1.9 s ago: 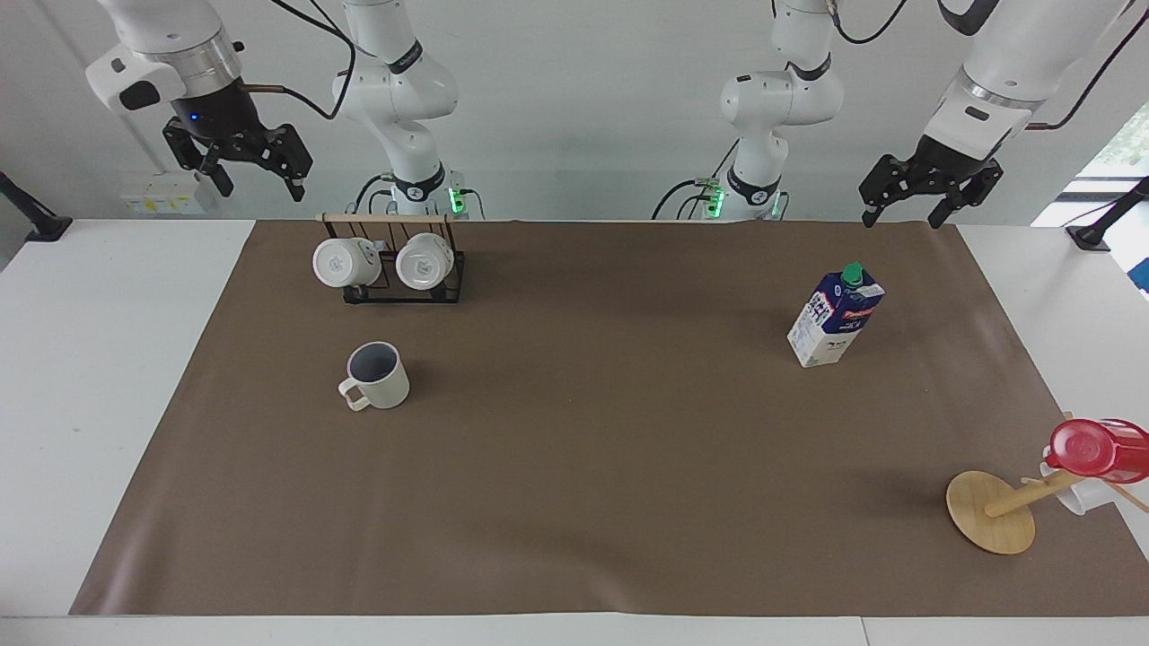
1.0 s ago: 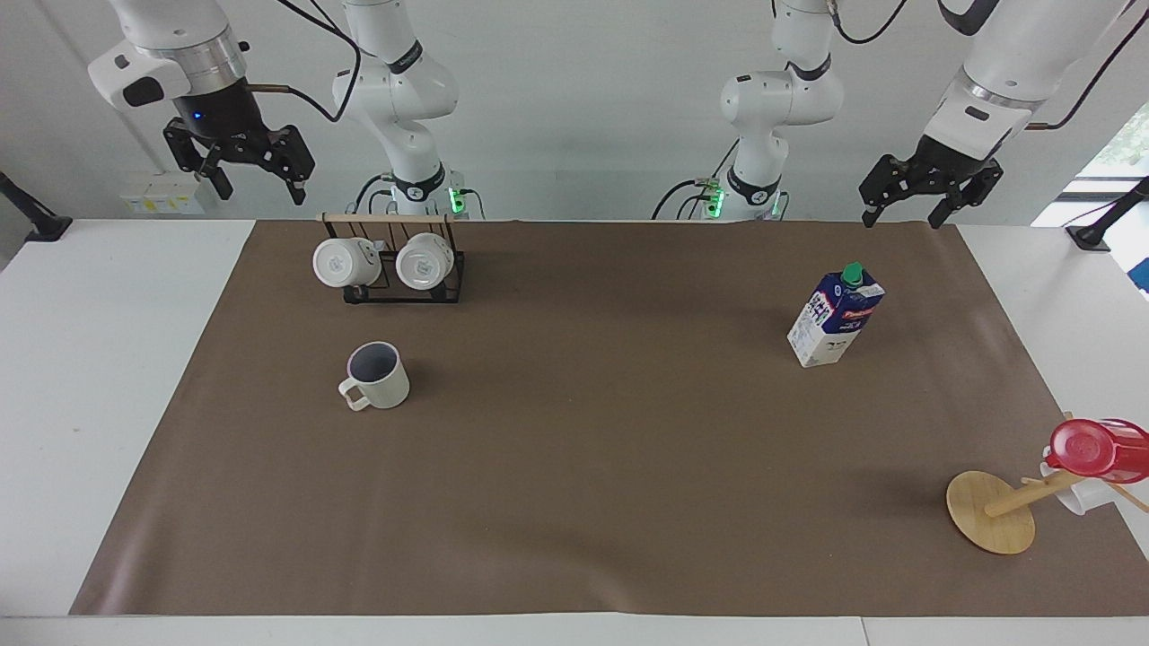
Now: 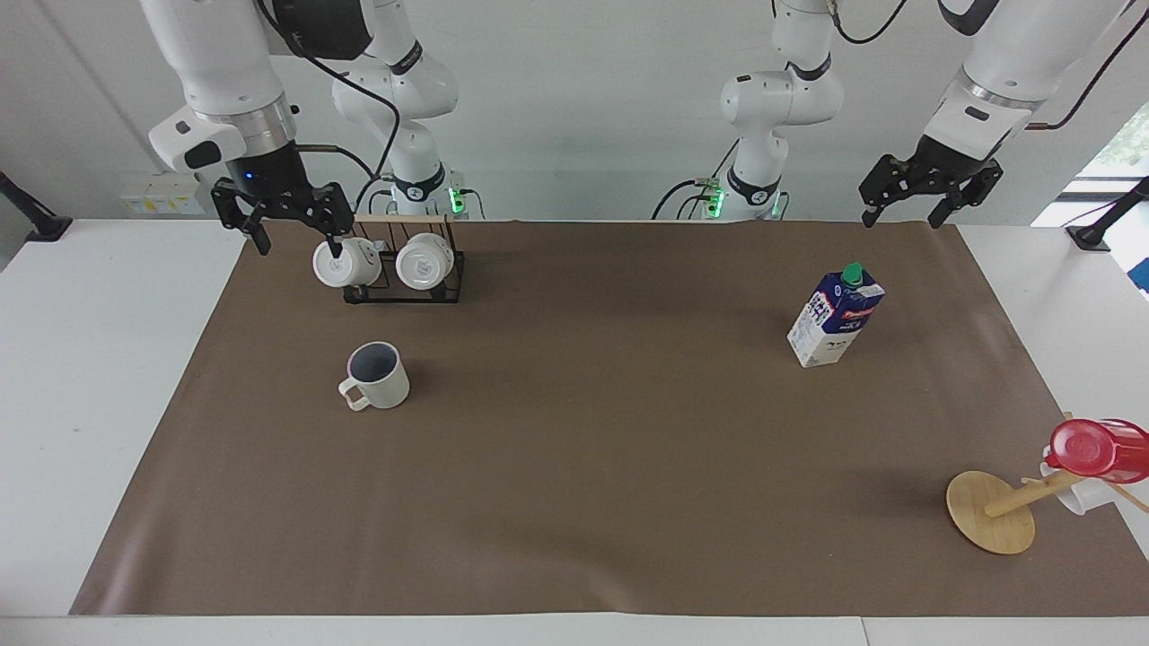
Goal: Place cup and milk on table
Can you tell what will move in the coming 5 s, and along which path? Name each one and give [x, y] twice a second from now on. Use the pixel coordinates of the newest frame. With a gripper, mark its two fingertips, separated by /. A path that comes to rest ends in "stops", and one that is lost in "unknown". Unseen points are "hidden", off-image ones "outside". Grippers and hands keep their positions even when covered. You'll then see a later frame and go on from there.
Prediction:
white mug with dark interior: [375, 375] [375, 375] [375, 375] [375, 375] [375, 375] [376, 383] [387, 389] [429, 376] [478, 361] [537, 348] [572, 352]
robot's left gripper: [876, 218]/[937, 218] [875, 218]/[937, 218] [876, 218]/[937, 218] [876, 218]/[937, 218] [876, 218]/[938, 218] [876, 218]/[937, 218] [876, 218]/[938, 218] [876, 217]/[937, 218] [876, 217]/[938, 218] [869, 218]/[929, 218] [862, 236]/[921, 235]
robot's right gripper: [271, 253]/[338, 256] [320, 327]/[384, 329] [359, 371]/[415, 373] [367, 374]/[420, 376] [371, 384]/[423, 386] [393, 388]/[406, 389] [401, 390]/[404, 390] [432, 383]/[434, 384] [496, 362]/[498, 363] [558, 349]/[561, 350] [594, 355]/[596, 356]

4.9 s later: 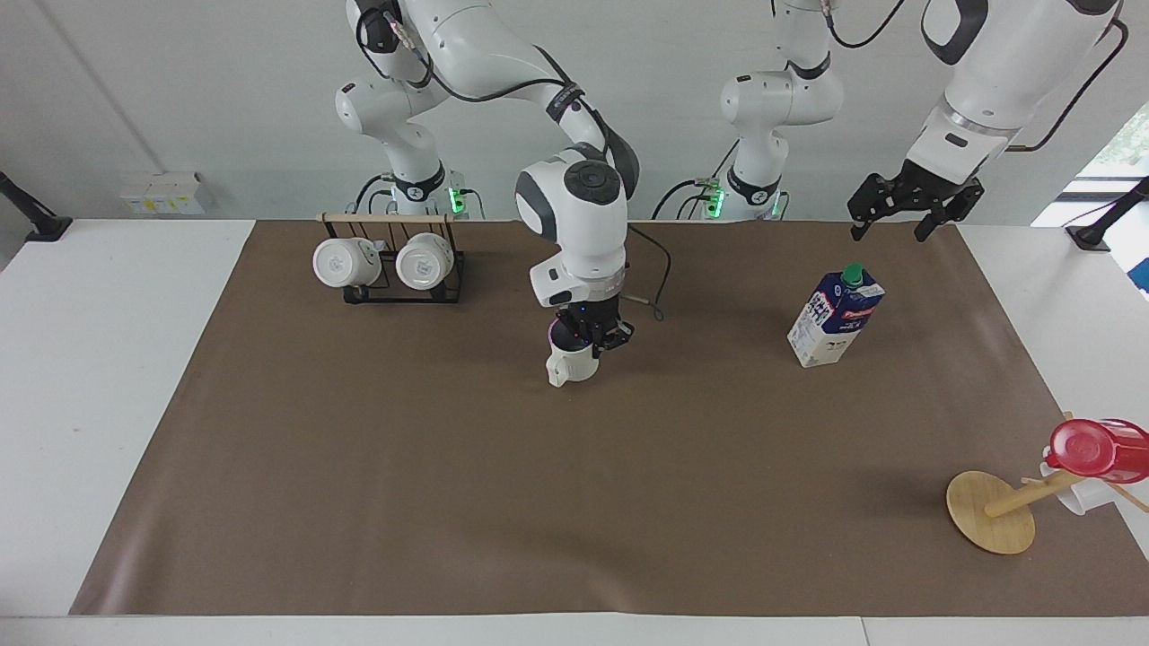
robot's left gripper: [863, 232]/[923, 232] [854, 260]/[911, 260] [854, 274]/[908, 273] [844, 268]/[897, 267] [841, 276]/[893, 275] [837, 283]/[889, 282] [836, 290]/[888, 288] [836, 291]/[885, 290] [837, 292]/[880, 291] stops
robot's right gripper: [594, 354]/[596, 355] [593, 358]/[595, 359] [591, 361]/[593, 362] [587, 359]/[599, 364] [572, 347]/[618, 363] [513, 326]/[566, 337] [397, 303]/[455, 310] [287, 258]/[347, 264] [228, 231]/[287, 238] [220, 206]/[285, 210] [244, 207]/[311, 210]

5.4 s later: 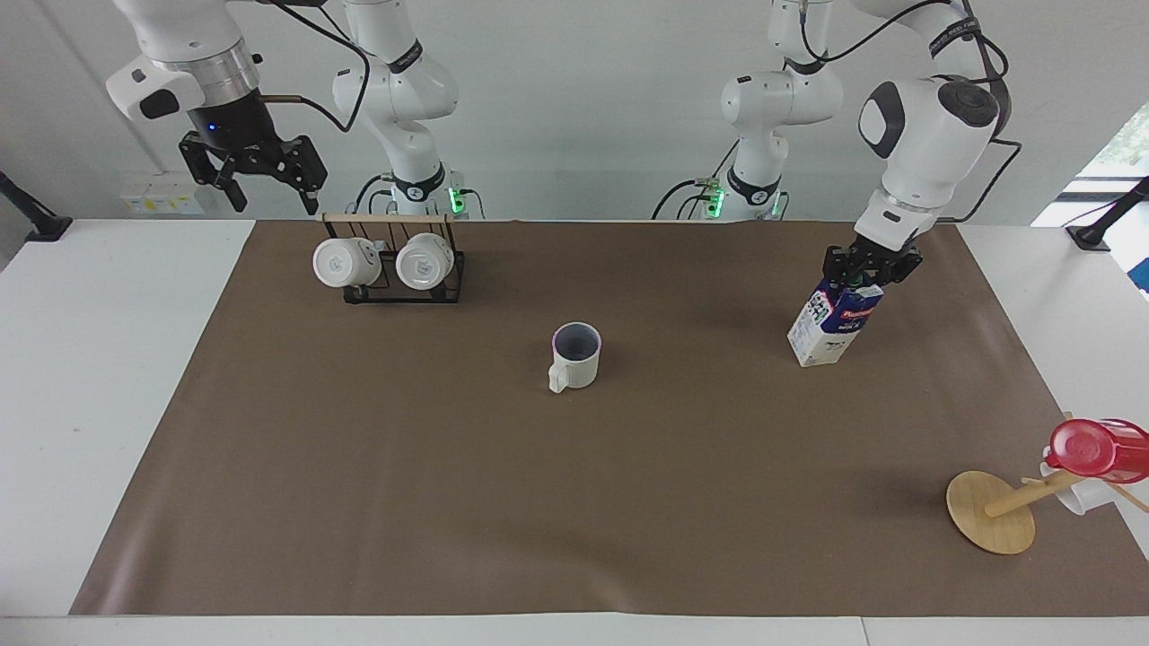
blue and white milk carton: [835, 316] [832, 312] [800, 310] [764, 310] [737, 315] [716, 323] [687, 329] [662, 331] [660, 335] stops
robot's left gripper: [840, 294]/[872, 293] [840, 289]/[870, 288] [801, 281]/[834, 281] [756, 275]/[788, 275] [736, 284]/[768, 284] [717, 300]/[748, 300] [669, 303]/[699, 304] [657, 308]/[687, 307] [656, 310]/[687, 310] [647, 310]/[688, 310] [637, 305]/[689, 303]
robot's right gripper: [244, 207]/[311, 210] [243, 206]/[309, 210] [234, 187]/[301, 191] [233, 181]/[301, 185] [243, 192]/[309, 197] stops

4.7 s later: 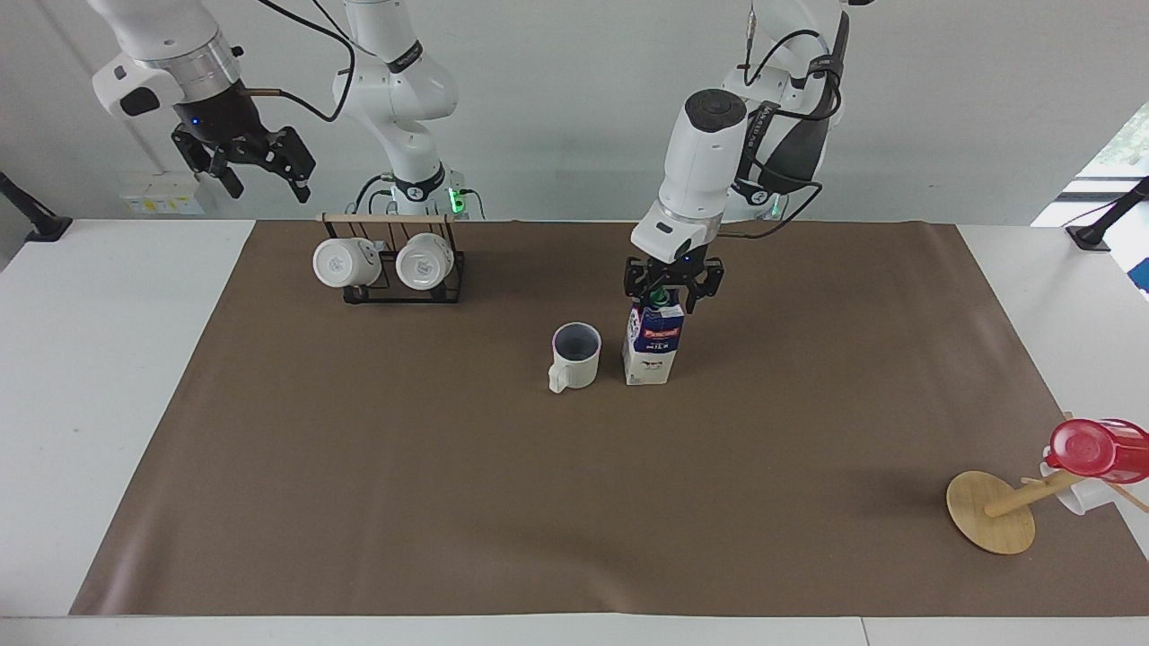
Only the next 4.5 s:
robot's left gripper: [644, 310]/[690, 309] [640, 297]/[694, 295] [686, 264]/[743, 257] [804, 236]/[867, 234] [862, 223]/[926, 219] [877, 213]/[939, 207] [872, 212]/[934, 207] [869, 212]/[931, 208] stops

